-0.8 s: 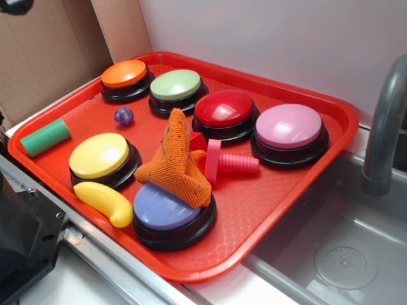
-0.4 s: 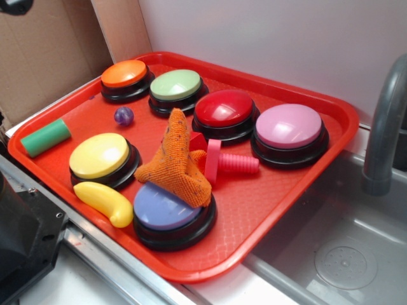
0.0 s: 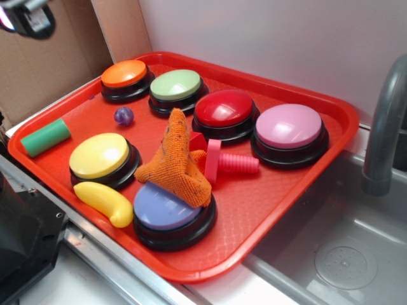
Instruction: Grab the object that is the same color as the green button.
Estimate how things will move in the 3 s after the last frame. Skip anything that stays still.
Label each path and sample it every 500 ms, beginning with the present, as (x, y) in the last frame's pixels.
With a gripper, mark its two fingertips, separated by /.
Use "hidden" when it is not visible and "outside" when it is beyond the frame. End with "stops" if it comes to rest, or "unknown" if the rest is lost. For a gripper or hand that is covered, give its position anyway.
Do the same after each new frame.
green cylinder: (46, 138) (46, 138) (46, 138) (46, 138) (50, 138) (47, 133) (62, 86)
robot's right gripper: (29, 36)/(53, 41) (55, 75)/(76, 85) (50, 111)/(66, 128) (42, 126)/(60, 144) (44, 140)/(64, 155) (43, 144)/(63, 153) (62, 100)/(88, 103)

